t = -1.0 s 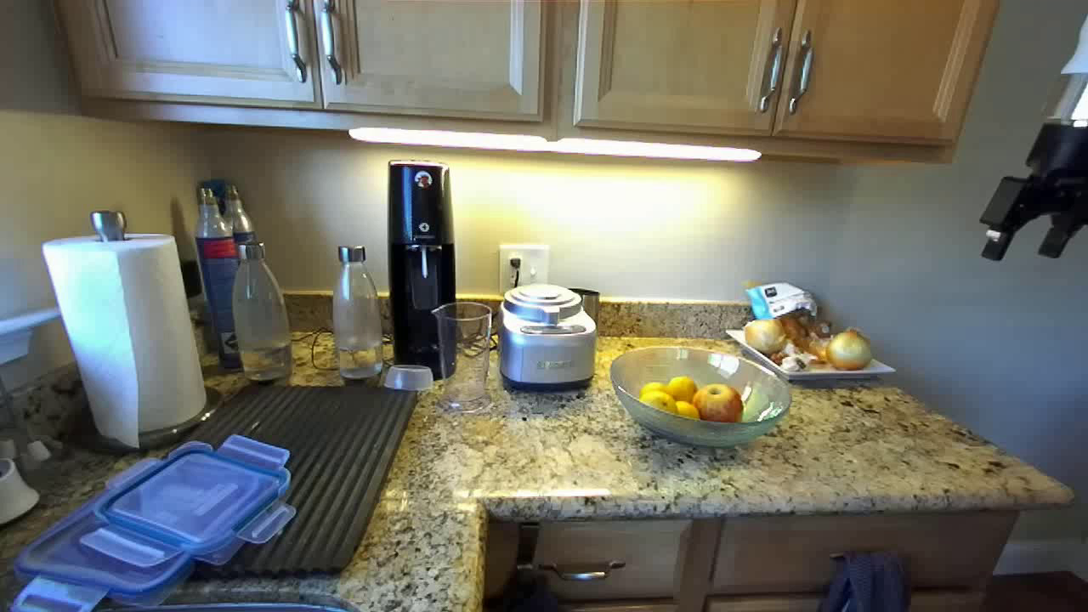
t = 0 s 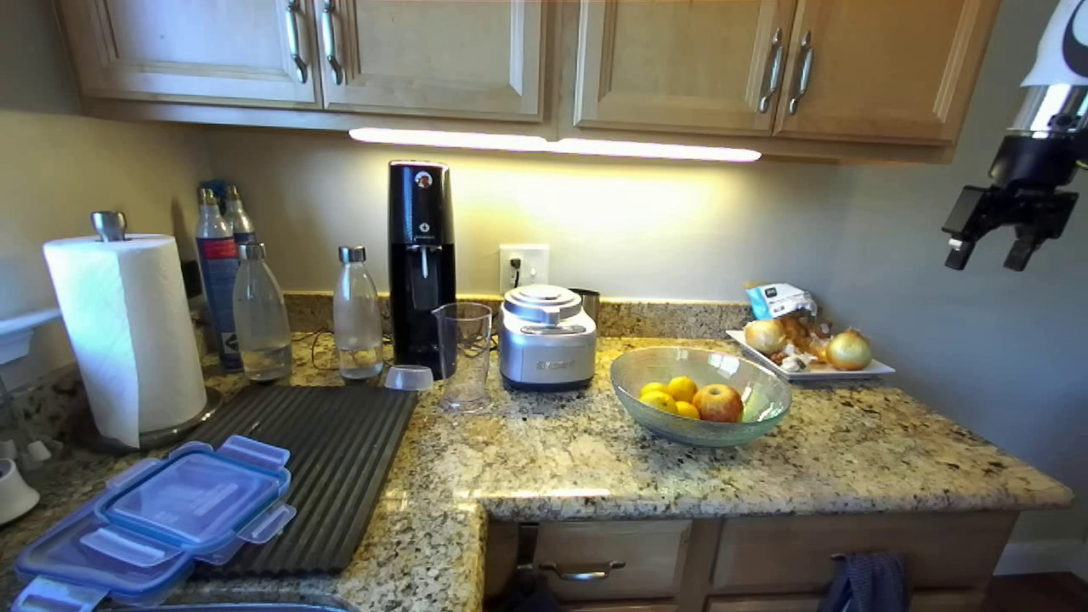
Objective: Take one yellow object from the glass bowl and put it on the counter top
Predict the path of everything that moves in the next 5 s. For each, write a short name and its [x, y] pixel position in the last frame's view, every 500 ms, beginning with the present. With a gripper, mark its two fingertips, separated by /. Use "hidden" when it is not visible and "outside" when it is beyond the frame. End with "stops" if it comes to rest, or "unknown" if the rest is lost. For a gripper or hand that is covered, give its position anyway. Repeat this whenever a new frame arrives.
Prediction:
gripper: [1009, 267]/[955, 267] [920, 305]/[865, 305] [900, 311]/[849, 313] [890, 314]/[838, 316] [807, 351]/[748, 337] [734, 372]/[680, 350] [727, 373]/[674, 351] [713, 396]/[661, 375] [690, 422]/[639, 401] [684, 423]/[634, 402] [684, 415]/[635, 394]

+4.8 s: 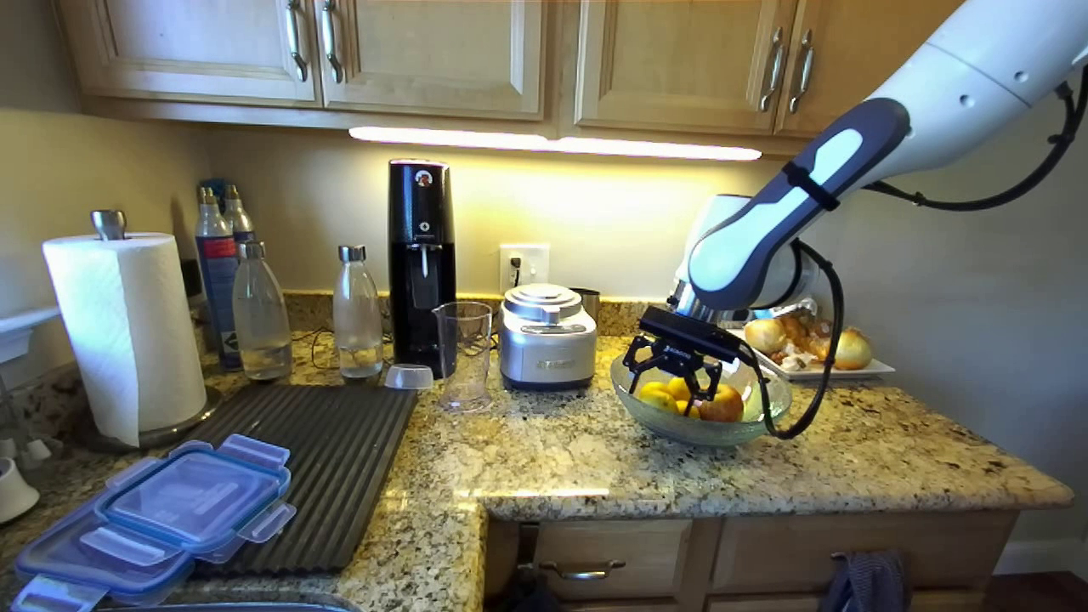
yellow lemon: [658, 406] [659, 406] [660, 406] [660, 398] [692, 358] [756, 334] [806, 350] [841, 379] [840, 409] [837, 416] [823, 413]
gripper: [684, 415]/[635, 394] [687, 421]/[637, 401] [678, 420]/[642, 405] [677, 412]/[643, 398] [707, 368]/[673, 353] [776, 338]/[742, 324] [836, 348]/[801, 334] [864, 389]/[828, 375] [859, 422]/[825, 405] [858, 423]/[827, 405] [860, 418]/[817, 392]

